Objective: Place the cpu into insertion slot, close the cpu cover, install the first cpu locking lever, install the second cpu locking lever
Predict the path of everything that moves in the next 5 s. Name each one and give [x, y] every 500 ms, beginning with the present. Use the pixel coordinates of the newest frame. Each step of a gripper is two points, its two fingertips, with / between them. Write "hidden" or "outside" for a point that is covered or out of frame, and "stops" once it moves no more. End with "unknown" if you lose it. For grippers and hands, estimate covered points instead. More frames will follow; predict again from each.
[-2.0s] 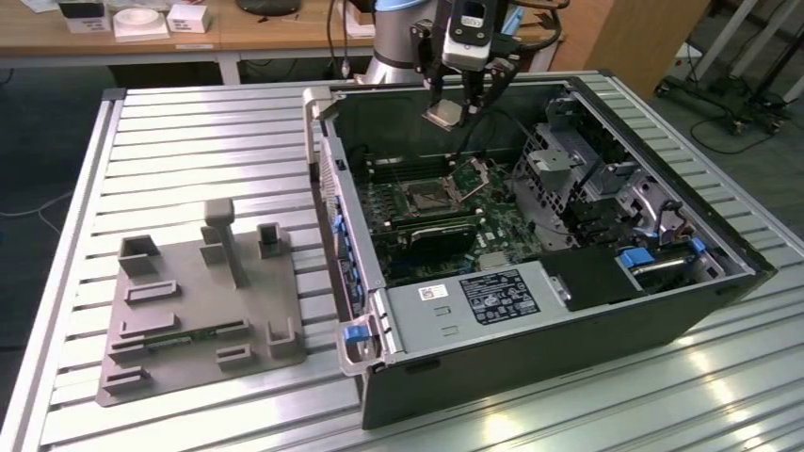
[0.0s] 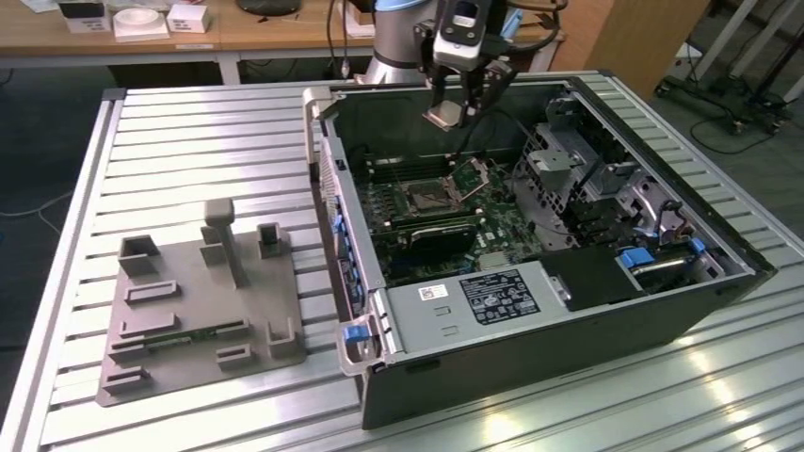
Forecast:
silver cpu chip: [443, 116] [443, 116] [443, 116] [443, 116] [443, 116] [443, 118] [442, 123] [441, 127] [440, 132] [439, 137] [437, 142]
gripper: [463, 132]/[439, 115] [463, 133]/[440, 116] [463, 133]/[439, 116] [463, 134]/[439, 116] [463, 134]/[439, 116] [462, 135]/[439, 117] [461, 140]/[440, 121] [459, 146]/[441, 127] [457, 151]/[441, 132] [456, 156]/[441, 136] [454, 161]/[440, 141]

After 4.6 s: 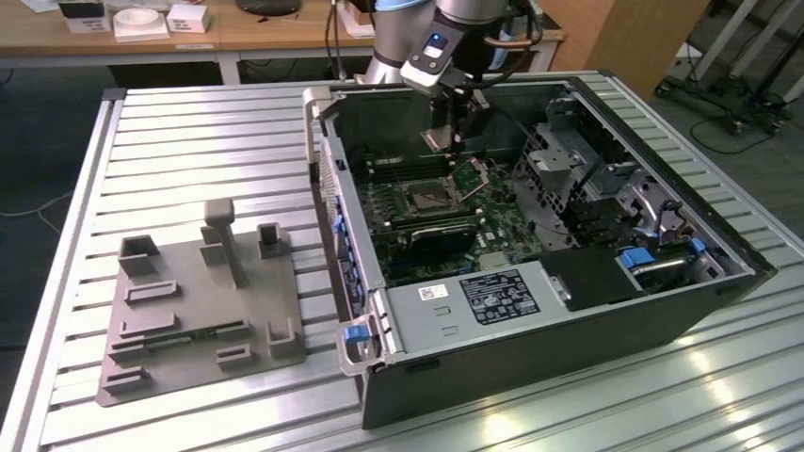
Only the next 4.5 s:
silver cpu chip: [438, 138] [437, 143] [436, 146] [435, 147] [435, 147] [433, 150] [431, 153] [431, 157] stops
gripper: [455, 157]/[440, 137] [453, 162]/[440, 142] [451, 165]/[439, 145] [451, 166]/[439, 145] [450, 166]/[438, 146] [448, 169]/[436, 148] [446, 173]/[435, 152] [446, 176]/[435, 156] stops

